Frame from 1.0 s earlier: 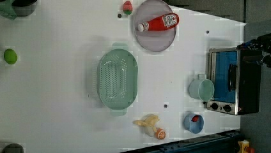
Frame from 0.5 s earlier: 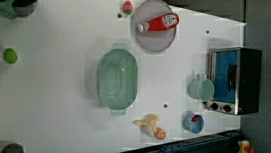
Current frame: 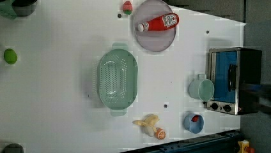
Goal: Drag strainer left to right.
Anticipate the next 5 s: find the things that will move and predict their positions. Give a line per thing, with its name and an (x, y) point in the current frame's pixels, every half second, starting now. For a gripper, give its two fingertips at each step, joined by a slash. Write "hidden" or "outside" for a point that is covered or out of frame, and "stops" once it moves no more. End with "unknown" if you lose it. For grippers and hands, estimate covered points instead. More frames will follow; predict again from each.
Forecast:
green oval strainer: (118, 79) (118, 79) (118, 79) (118, 79) (122, 80) (129, 82) (137, 84) (153, 82) (168, 86) (176, 85) (179, 85)
black two-finger gripper: (241, 87)/(254, 106) (155, 87)/(173, 103) (138, 82)/(151, 99) (122, 76)/(129, 96) (122, 74)/(126, 94) (131, 74)/(135, 93) (141, 74)/(143, 93) (157, 72)/(158, 91) (169, 76)/(170, 93) (176, 77)/(177, 94) (182, 75)/(186, 91)

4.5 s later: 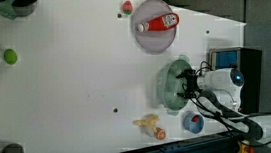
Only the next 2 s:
green oval strainer: (176, 85) (179, 85) (181, 85) stops
black two-finger gripper: (176, 77)/(177, 94) (182, 75)/(185, 91) (188, 72)/(194, 89) (220, 73)/(227, 91) (241, 74)/(249, 93)

